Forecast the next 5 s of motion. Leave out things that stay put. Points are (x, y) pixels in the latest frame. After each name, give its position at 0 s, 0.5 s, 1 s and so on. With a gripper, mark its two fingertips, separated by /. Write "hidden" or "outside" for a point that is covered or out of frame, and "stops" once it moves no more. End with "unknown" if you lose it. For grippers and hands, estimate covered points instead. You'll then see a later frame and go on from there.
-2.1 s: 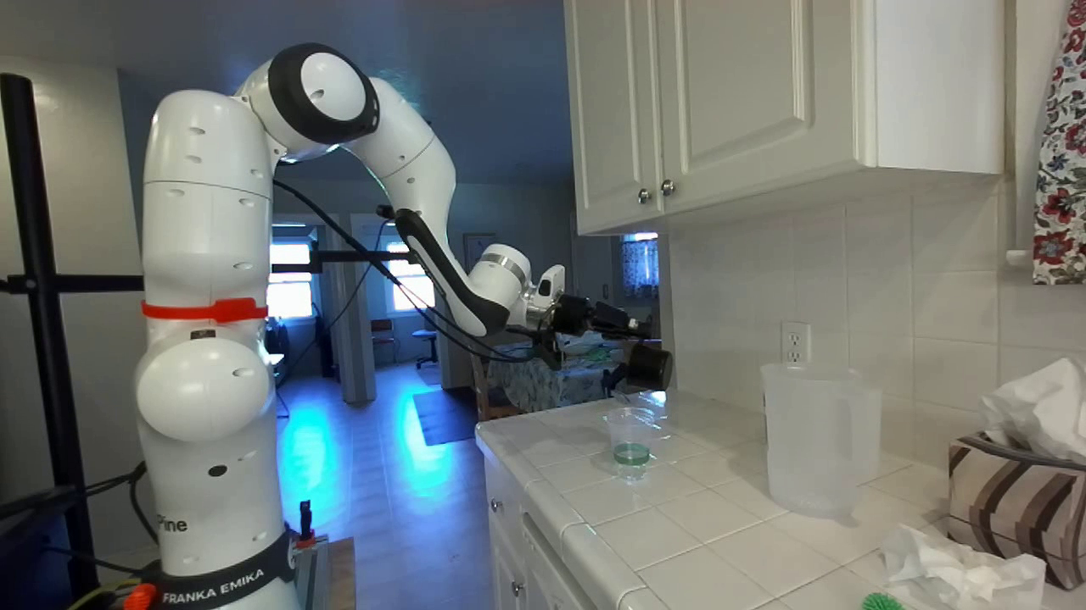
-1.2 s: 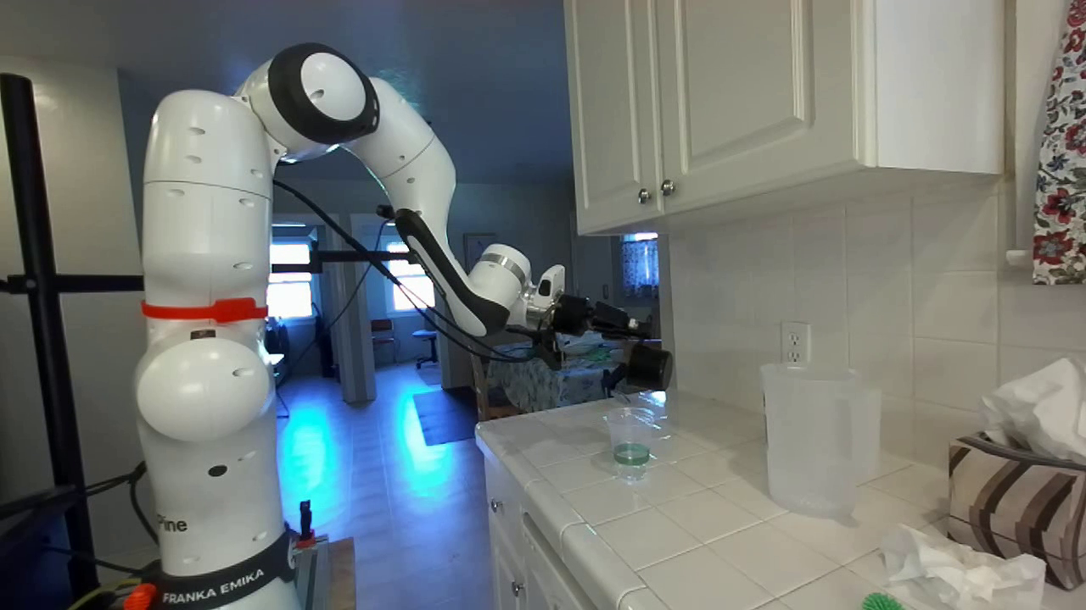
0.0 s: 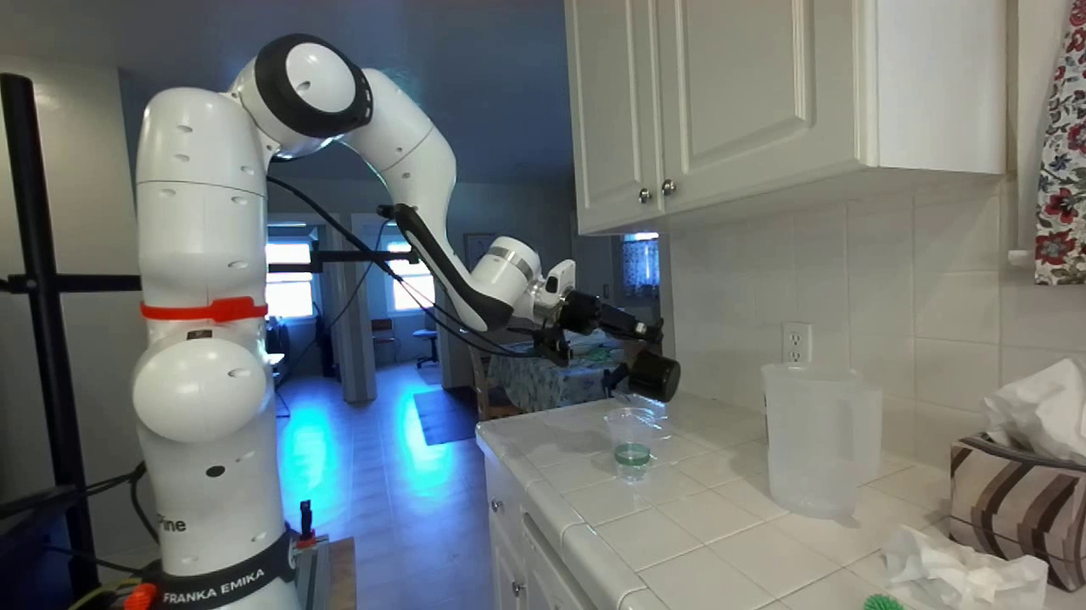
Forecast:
black measuring cup: (655, 371) (665, 395) (658, 400) (663, 416) (667, 432) (666, 456) (659, 472) (651, 482) (646, 493) (644, 494) (646, 505)
gripper: (659, 333)/(660, 337) (682, 349)/(689, 350) (675, 354)/(684, 354) (684, 361)/(692, 360) (688, 397)/(696, 393) (690, 432)/(698, 426) (687, 452)/(694, 445) (676, 471)/(685, 465) (672, 485)/(681, 479) (667, 488)/(677, 481) (662, 491)/(680, 478)

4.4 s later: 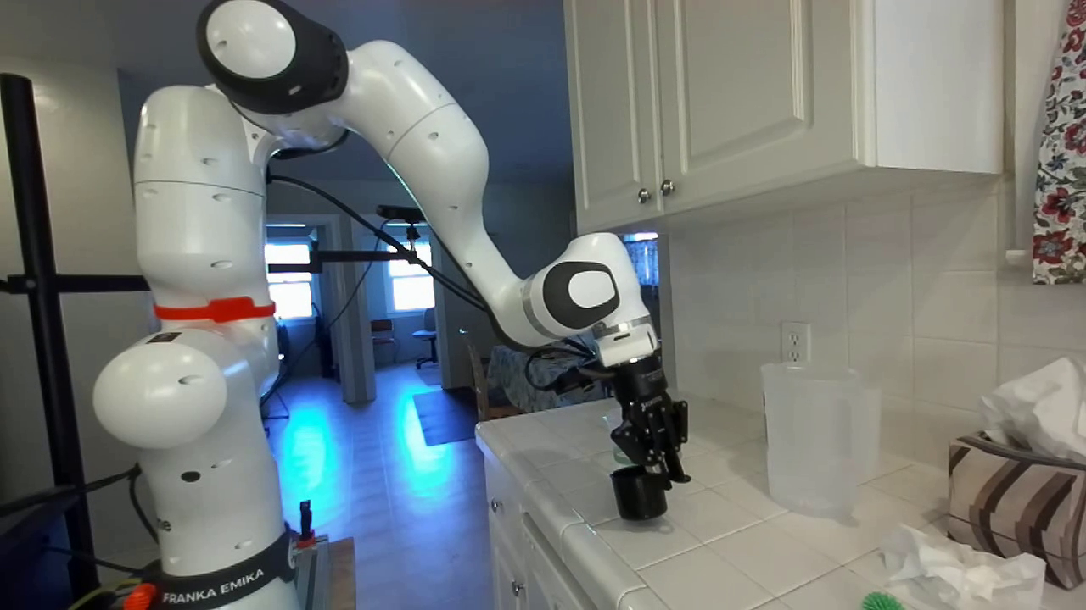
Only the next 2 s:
gripper: (668, 487)/(678, 480) (664, 491)/(678, 481) (658, 484)/(695, 460) (666, 418)/(690, 394) (666, 379)/(669, 354)

